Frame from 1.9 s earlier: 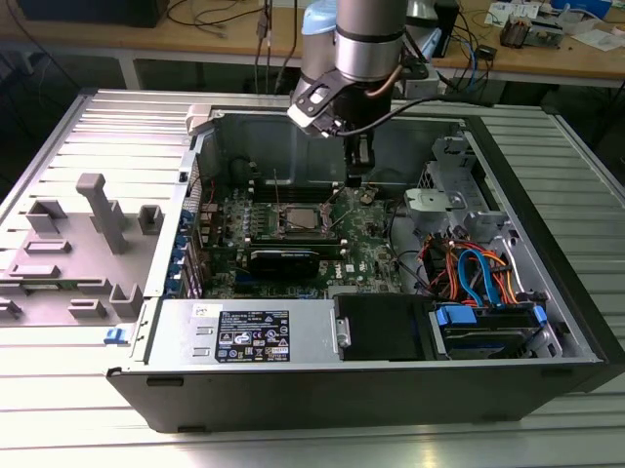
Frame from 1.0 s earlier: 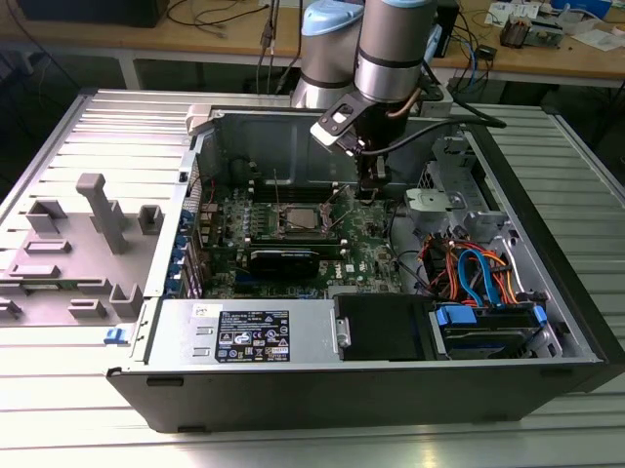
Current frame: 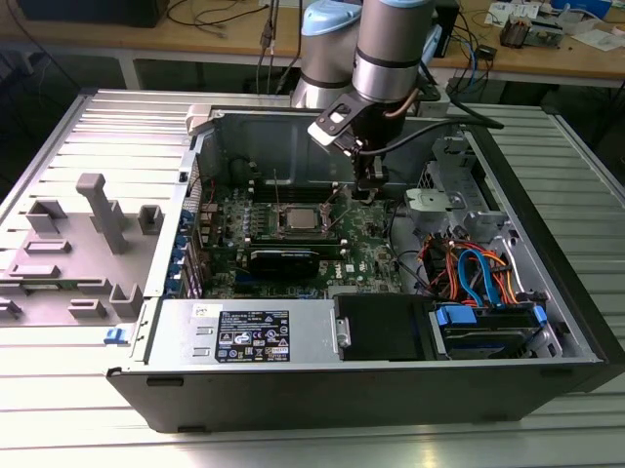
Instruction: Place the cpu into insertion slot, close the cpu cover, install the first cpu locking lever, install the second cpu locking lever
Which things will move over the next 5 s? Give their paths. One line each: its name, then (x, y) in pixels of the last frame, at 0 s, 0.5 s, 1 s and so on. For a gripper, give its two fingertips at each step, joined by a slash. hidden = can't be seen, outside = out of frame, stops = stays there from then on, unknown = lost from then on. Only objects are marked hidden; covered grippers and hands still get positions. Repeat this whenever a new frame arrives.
metal CPU socket cover: (332, 199) (330, 198) (328, 197) (325, 197) (322, 197) (319, 198) (316, 198) (308, 209) (302, 216) stops
gripper: (360, 197)/(360, 197) (358, 197)/(358, 197) (350, 197)/(350, 197) (344, 197)/(344, 196) (341, 197)/(341, 196) (339, 197)/(339, 196) (336, 197)/(336, 197) (333, 198)/(333, 198) (325, 200)/(325, 200) (317, 204)/(317, 203) (309, 206)/(309, 206)

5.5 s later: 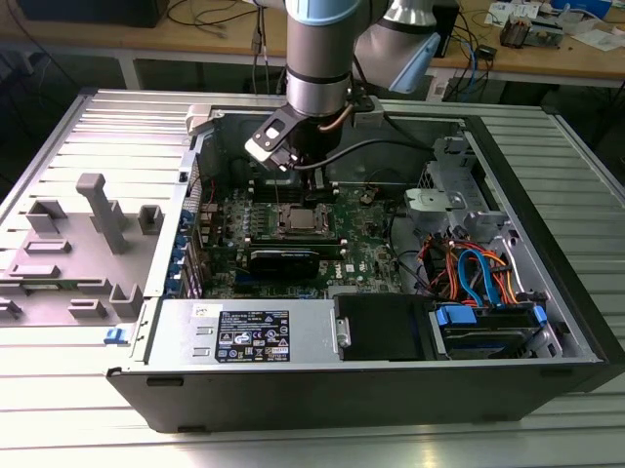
gripper: (308, 206)/(308, 206) (306, 206)/(306, 206) (298, 208)/(298, 207) (290, 210)/(290, 210) (285, 212)/(284, 212) (283, 215)/(283, 215) (282, 216)/(282, 216) (282, 214)/(282, 213) (286, 213)/(286, 213) (294, 213)/(294, 213) (303, 213)/(302, 213)

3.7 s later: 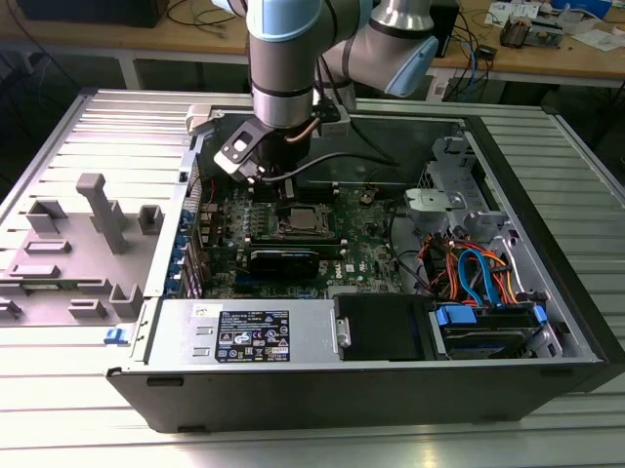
gripper: (283, 213)/(282, 213) (290, 213)/(290, 213) (298, 213)/(298, 213) (303, 213)/(303, 213) (303, 213)/(303, 213) (303, 213)/(303, 213) (303, 213)/(303, 212) (304, 206)/(304, 206) (305, 200)/(305, 200) (305, 196)/(305, 196) (305, 191)/(305, 191)

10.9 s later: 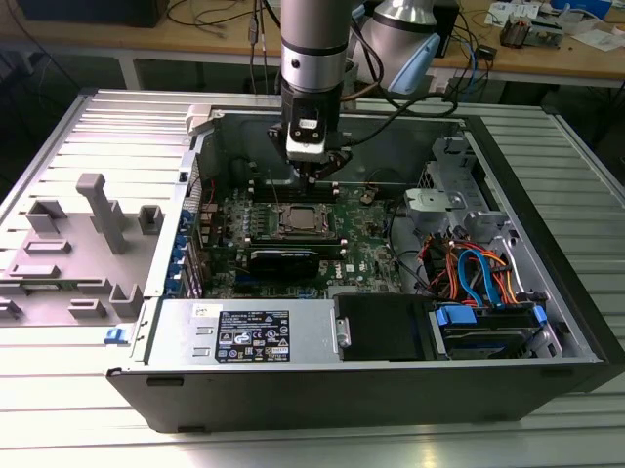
gripper: (306, 190)/(306, 190) (306, 190)/(306, 190) (306, 190)/(306, 190) (306, 190)/(306, 190) (306, 190)/(306, 190) (306, 189)/(306, 189) (306, 189)/(306, 189) (300, 189)/(300, 189) (289, 189)/(289, 189) (279, 189)/(278, 189) (277, 189)/(276, 189)

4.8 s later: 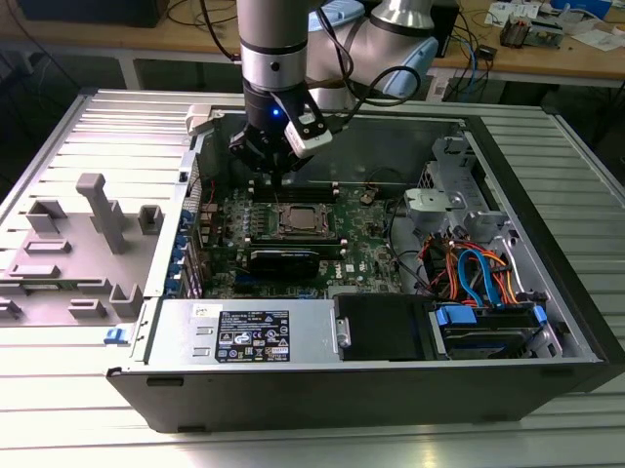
gripper: (277, 189)/(276, 189) (276, 189)/(276, 189) (275, 189)/(275, 189) (273, 189)/(272, 189) (272, 189)/(272, 189) (272, 189)/(272, 189) (270, 189)/(270, 189) (264, 188)/(264, 188) (263, 188)/(263, 188) (261, 186)/(261, 186) (263, 180)/(262, 180)

